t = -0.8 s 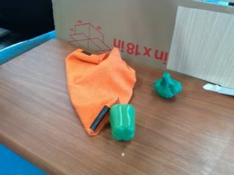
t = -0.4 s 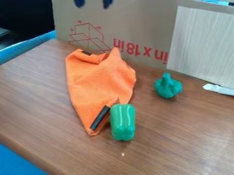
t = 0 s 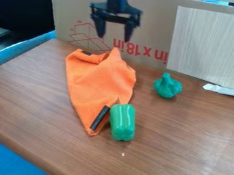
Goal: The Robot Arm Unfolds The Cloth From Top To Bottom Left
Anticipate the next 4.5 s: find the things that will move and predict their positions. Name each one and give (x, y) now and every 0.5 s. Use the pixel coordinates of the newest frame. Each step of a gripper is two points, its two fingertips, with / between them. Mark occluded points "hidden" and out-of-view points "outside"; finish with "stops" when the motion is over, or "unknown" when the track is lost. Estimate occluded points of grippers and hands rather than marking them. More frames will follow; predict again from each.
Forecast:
orange cloth: (99, 85) (99, 85) (101, 85) (103, 84) (100, 85) (92, 83) (82, 80) (71, 78) (64, 79) (59, 81)
green bell pepper: (122, 122) (122, 122) (124, 122) (126, 123) stops
red tomato: hidden hidden hidden hidden hidden hidden hidden (96, 71) (93, 71) (91, 72)
black robot gripper: (101, 38)/(127, 42) (114, 58)/(137, 65) (119, 60)/(141, 69) (123, 66)/(138, 72) (115, 62)/(124, 64) (88, 58)/(94, 57) (49, 56)/(54, 55) (10, 53)/(15, 52) (3, 66)/(7, 68) (1, 56)/(9, 56)

